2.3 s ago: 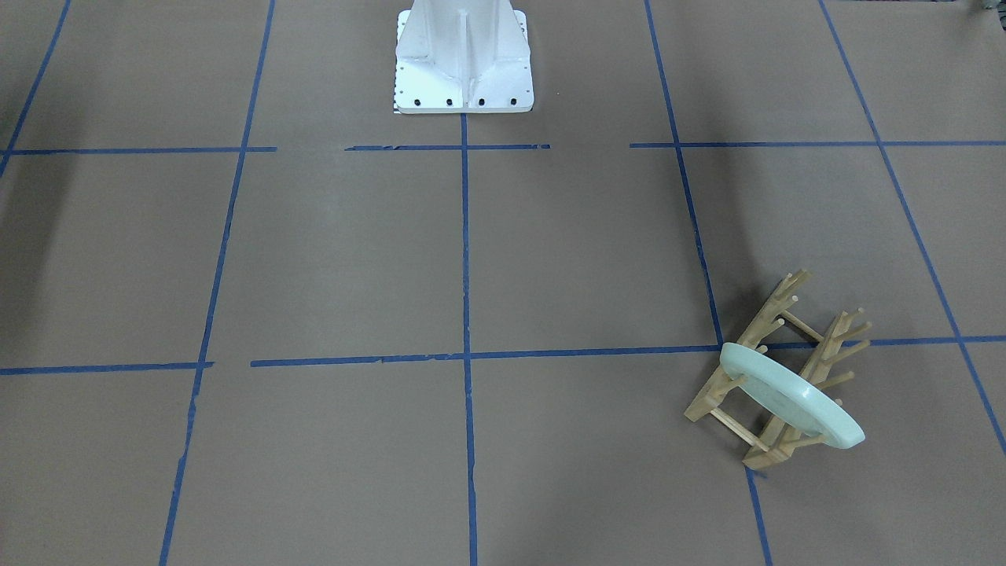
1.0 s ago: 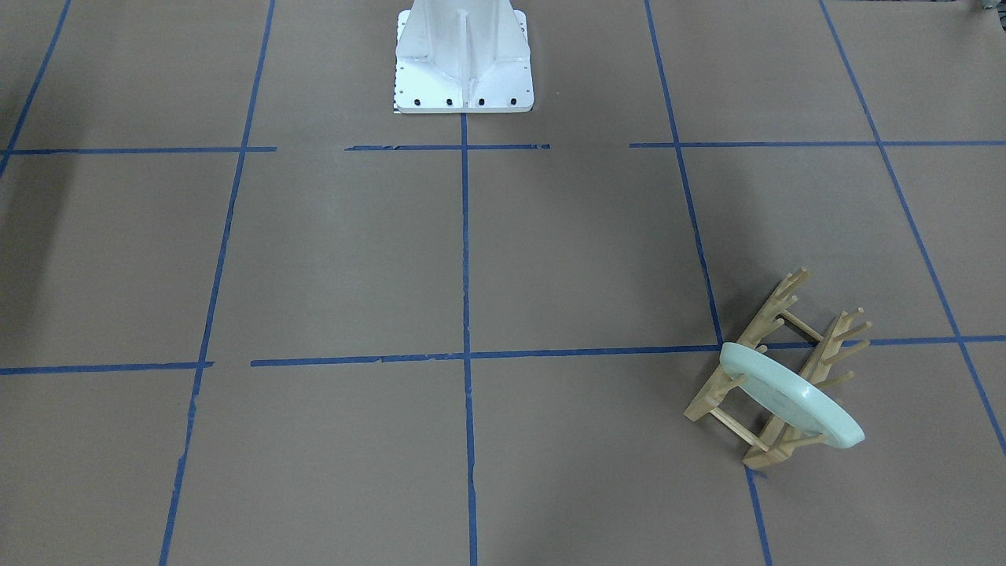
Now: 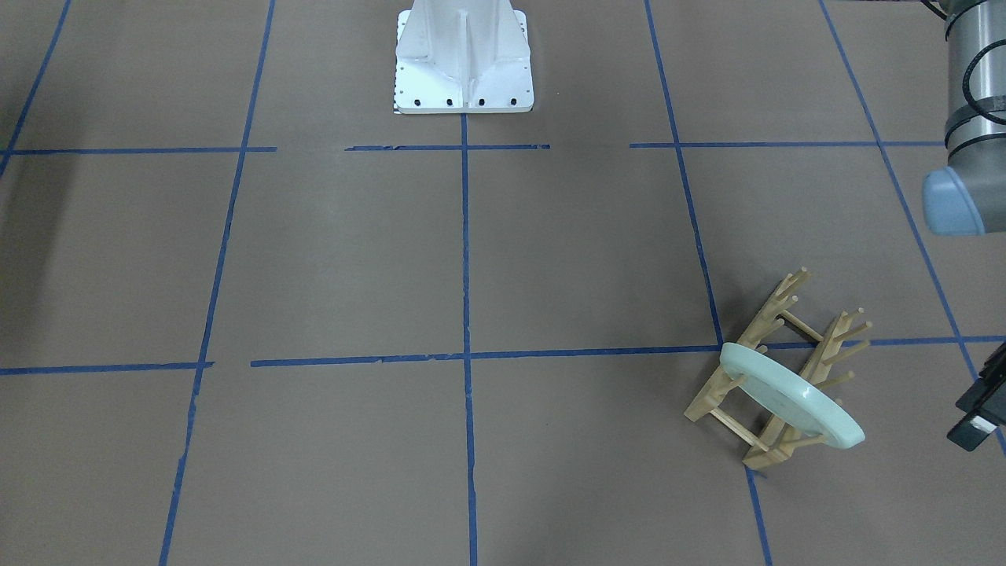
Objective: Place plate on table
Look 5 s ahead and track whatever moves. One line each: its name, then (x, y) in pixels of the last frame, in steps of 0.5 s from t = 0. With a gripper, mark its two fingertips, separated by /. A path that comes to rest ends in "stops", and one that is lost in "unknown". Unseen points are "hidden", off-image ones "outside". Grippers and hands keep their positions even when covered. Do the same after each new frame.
pale green plate: (791, 396) (791, 396) (791, 396) (791, 396) (800, 389) (809, 381) (834, 351) (874, 302) (797, 280) (654, 273) (578, 267)
wooden dish rack: (780, 373) (780, 373) (780, 373) (780, 373) (787, 376) (795, 379) (800, 380) stops
robot's left gripper: (969, 416)/(960, 445) (890, 423)/(874, 451) (835, 410)/(812, 434) (817, 402)/(792, 423) (801, 406)/(793, 412) (803, 380)/(801, 381) (858, 357)/(857, 358) (900, 282)/(899, 283) (738, 225)/(735, 224) (563, 239)/(558, 239) (511, 241)/(507, 240)

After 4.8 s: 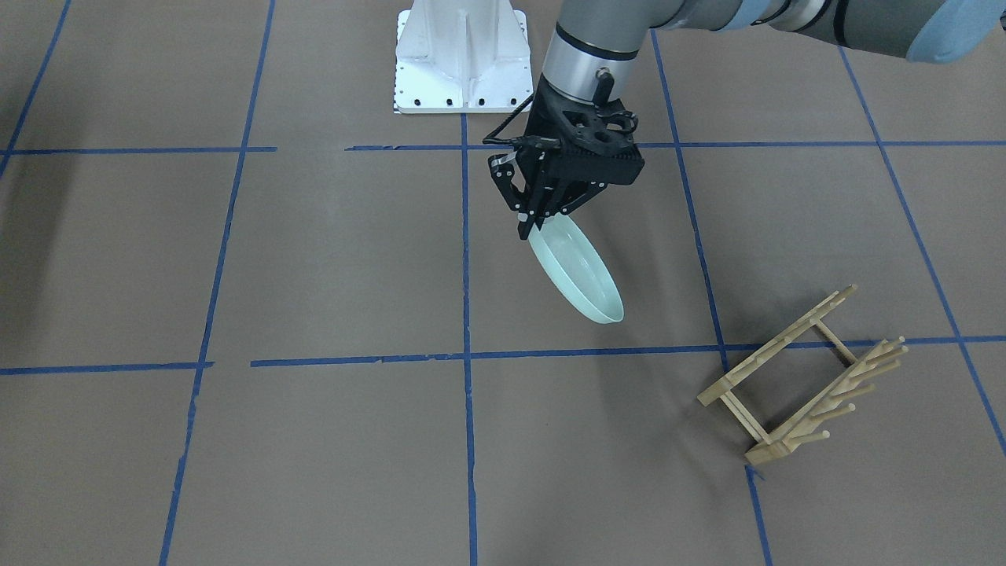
pale green plate: (575, 269) (582, 264) (588, 260) (592, 259) (589, 267) (585, 277) (582, 287) stops
robot's left gripper: (528, 238)/(523, 237) (513, 251)/(508, 250) (528, 239)/(524, 239) (545, 243)/(542, 243) (545, 249)/(536, 247) (556, 248)/(514, 241) (564, 236)/(509, 223) (665, 259)/(597, 232) (926, 284)/(845, 252) outside outside

